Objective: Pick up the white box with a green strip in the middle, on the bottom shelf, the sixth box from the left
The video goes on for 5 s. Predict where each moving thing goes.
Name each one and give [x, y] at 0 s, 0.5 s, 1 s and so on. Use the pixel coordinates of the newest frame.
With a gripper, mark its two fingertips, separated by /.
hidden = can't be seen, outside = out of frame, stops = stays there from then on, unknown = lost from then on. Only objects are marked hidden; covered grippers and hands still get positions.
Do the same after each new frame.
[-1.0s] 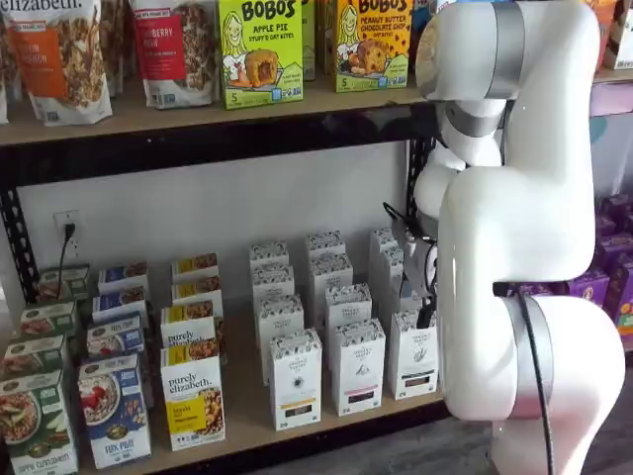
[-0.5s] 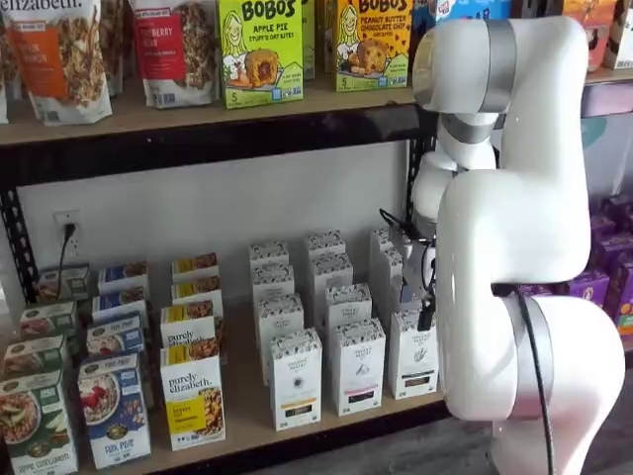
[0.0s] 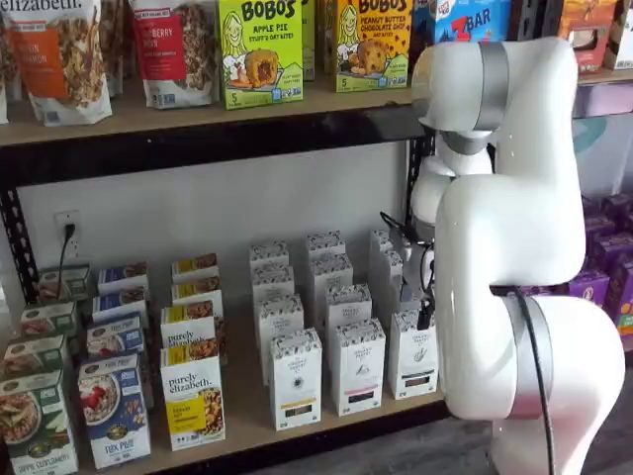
gripper: [421, 326]/[406, 302] [420, 327]/[404, 303] [418, 332]/[403, 309] [417, 339]/[402, 315] [417, 342]/[403, 319] [415, 341]/[403, 321] [415, 341]/[405, 325] [416, 344]/[405, 327] stops

